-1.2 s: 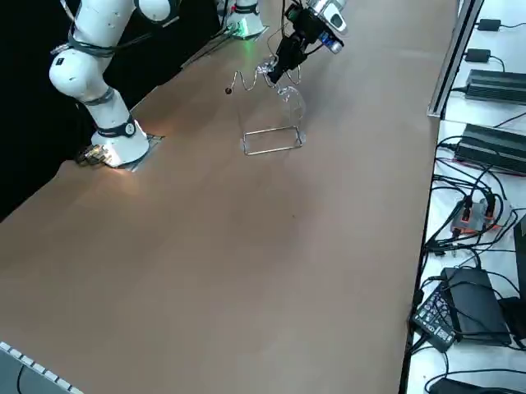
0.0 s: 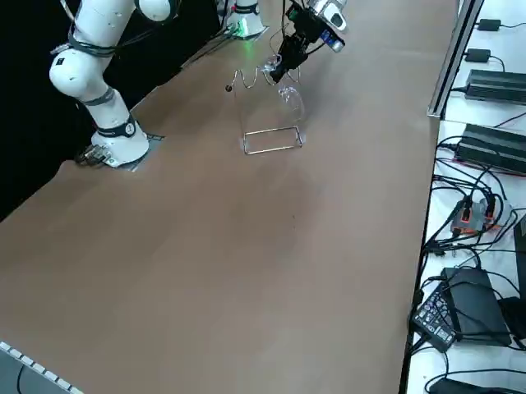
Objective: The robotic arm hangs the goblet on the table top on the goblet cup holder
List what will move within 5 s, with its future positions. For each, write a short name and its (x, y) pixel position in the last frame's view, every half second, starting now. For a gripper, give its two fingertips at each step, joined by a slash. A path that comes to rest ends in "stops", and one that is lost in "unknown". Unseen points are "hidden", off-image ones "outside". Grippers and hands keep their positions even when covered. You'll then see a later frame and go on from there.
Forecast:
clear glass goblet: (287, 95) (285, 95) (287, 98) (288, 100) (290, 102) (293, 103) (294, 105) (291, 106) (289, 107) stops
black robot gripper: (276, 81)/(272, 76) (276, 82)/(272, 76) (277, 82)/(273, 77) (278, 83)/(274, 77) (280, 83)/(275, 76) (281, 83)/(275, 75) (283, 83)/(275, 74) (283, 82)/(276, 72) (284, 80)/(276, 70) (285, 79)/(279, 68) (290, 76)/(289, 65)

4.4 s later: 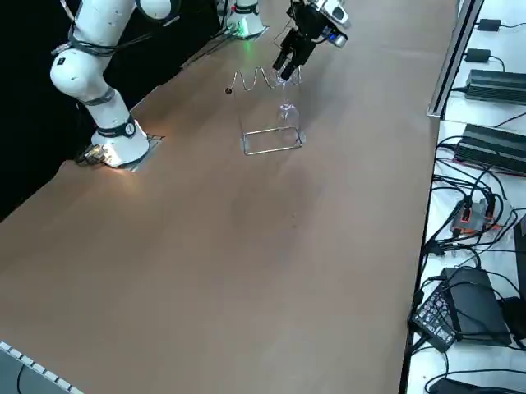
black robot gripper: (284, 80)/(276, 69) (288, 77)/(287, 66) (293, 74)/(297, 62) (297, 71)/(307, 59) (295, 75)/(309, 60) (273, 67)/(291, 50) (251, 60)/(274, 41) (239, 60)/(263, 39) (236, 67)/(259, 46) (233, 74)/(255, 53) (232, 75)/(253, 54)

